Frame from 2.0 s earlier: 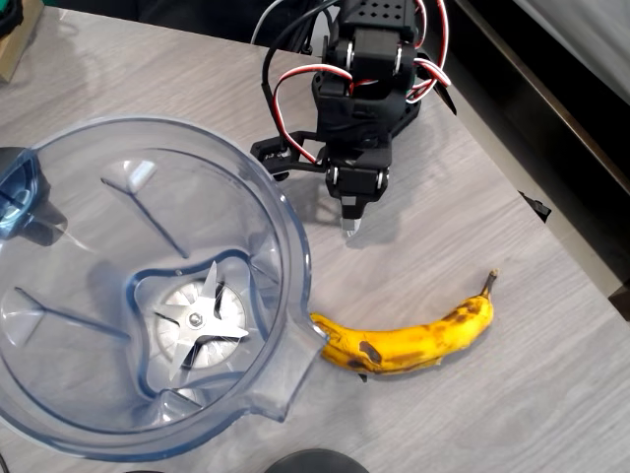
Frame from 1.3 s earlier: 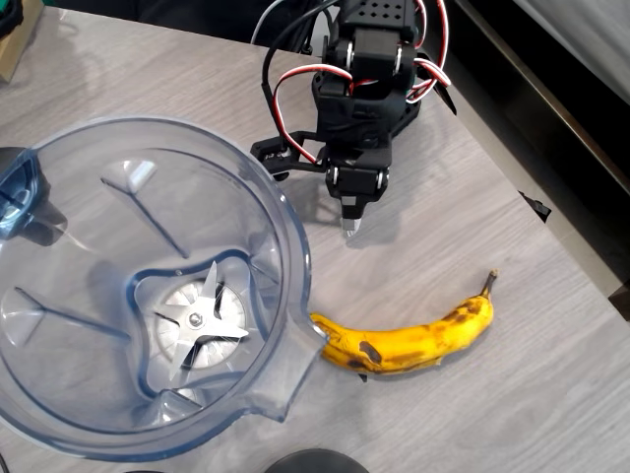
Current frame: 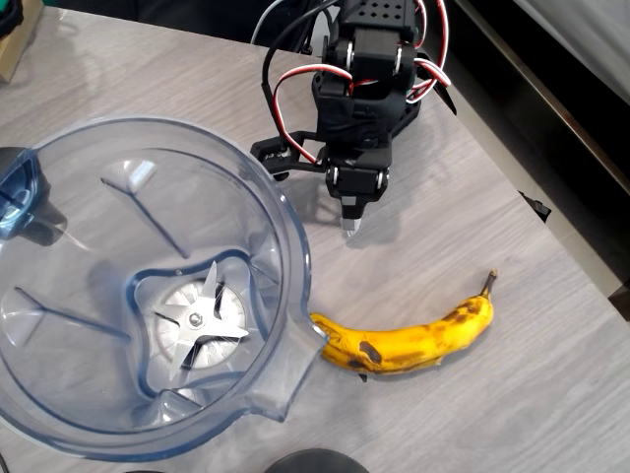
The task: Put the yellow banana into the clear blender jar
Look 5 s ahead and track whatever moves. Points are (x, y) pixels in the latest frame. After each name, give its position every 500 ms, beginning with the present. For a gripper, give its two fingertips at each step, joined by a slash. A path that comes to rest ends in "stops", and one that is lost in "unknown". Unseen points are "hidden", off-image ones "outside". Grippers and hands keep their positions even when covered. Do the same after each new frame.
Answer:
black robot gripper: (349, 237)/(351, 233) (349, 237)/(351, 233) (349, 237)/(351, 233) (349, 237)/(351, 233) (384, 234)/(383, 228) (416, 266)/(408, 247) (445, 307)/(430, 272) (475, 348)/(452, 297) (482, 365)/(451, 298) (474, 361)/(448, 304) (466, 345)/(449, 306)

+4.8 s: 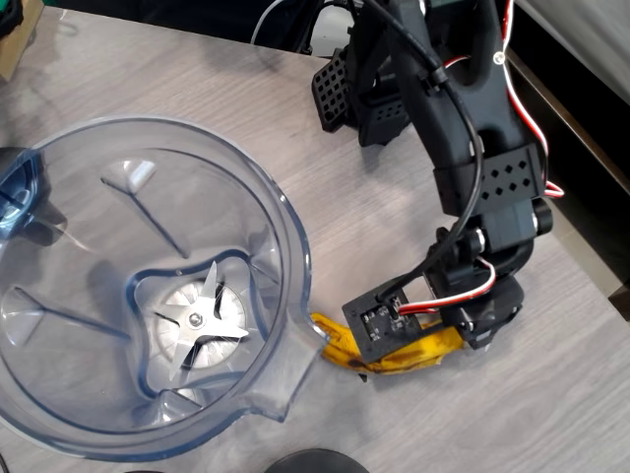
yellow banana: (407, 341) (407, 338) (407, 336) (446, 329) (506, 306) (389, 220) (227, 119) (106, 103) (143, 342) (162, 346) (162, 344)
black robot gripper: (466, 347)/(448, 306) (466, 341)/(451, 304) (466, 335)/(453, 302) (509, 331)/(489, 299) (568, 292)/(525, 260) outside outside (33, 81)/(106, 67) (89, 368)/(141, 331) (87, 409)/(160, 332) (205, 225)/(250, 239)

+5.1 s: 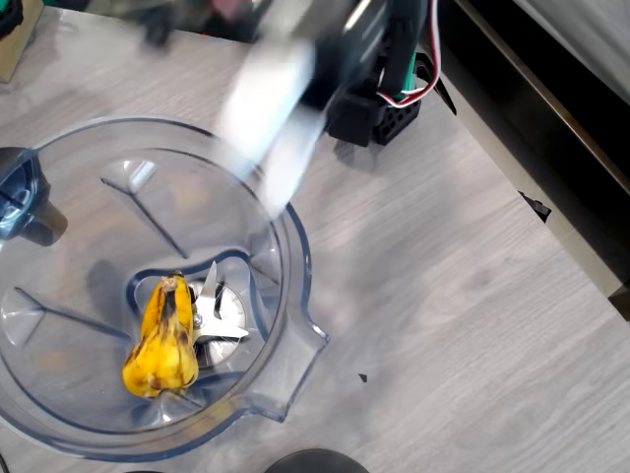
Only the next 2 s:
black robot gripper: (234, 177)/(272, 216) (361, 198)/(362, 191) (352, 233)/(354, 228) (347, 236)/(349, 232) (346, 236)/(348, 232)

